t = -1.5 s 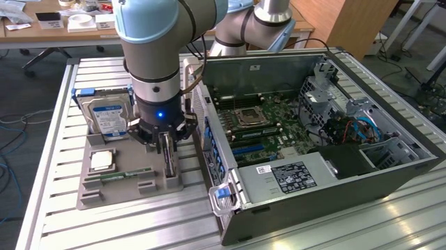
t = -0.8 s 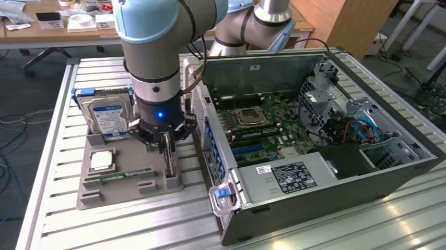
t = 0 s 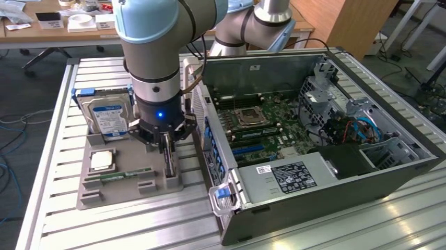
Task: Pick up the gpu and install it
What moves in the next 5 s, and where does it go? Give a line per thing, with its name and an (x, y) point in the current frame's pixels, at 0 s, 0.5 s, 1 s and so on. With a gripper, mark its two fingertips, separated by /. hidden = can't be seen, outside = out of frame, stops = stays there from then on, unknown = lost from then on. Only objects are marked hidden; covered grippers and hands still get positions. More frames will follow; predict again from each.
graphics card: (168, 153) (168, 153) (168, 152) (168, 152) (168, 152) (168, 150) (167, 148) (167, 147) (167, 144) (166, 141) (166, 139)
gripper: (172, 149)/(162, 150) (171, 149)/(163, 150) (171, 149)/(163, 150) (171, 149)/(163, 150) (171, 149)/(163, 150) (171, 147)/(163, 148) (171, 145)/(163, 145) (170, 143)/(162, 144) (170, 141)/(162, 142) (170, 138)/(162, 139) (170, 135)/(161, 136)

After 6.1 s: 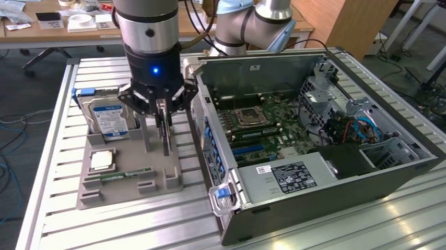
graphics card: (164, 126) (164, 124) (164, 123) (164, 123) (164, 121) (163, 118) (163, 114) (163, 109) (162, 103) (161, 96) (161, 91)
gripper: (169, 127)/(160, 128) (168, 121)/(159, 122) (168, 120)/(159, 121) (168, 120)/(159, 121) (168, 119)/(159, 120) (168, 117)/(159, 118) (167, 112)/(158, 113) (167, 107)/(157, 108) (166, 101)/(157, 102) (166, 95)/(156, 96) (165, 91)/(155, 91)

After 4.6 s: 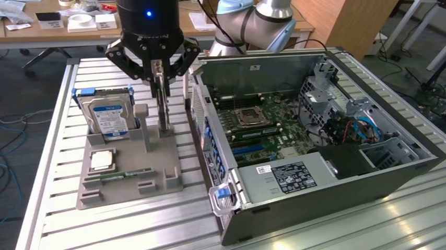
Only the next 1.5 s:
graphics card: (161, 94) (161, 91) (161, 87) (160, 83)
gripper: (166, 94)/(156, 95) (165, 90)/(155, 91) (165, 86)/(155, 87) (165, 83)/(154, 84)

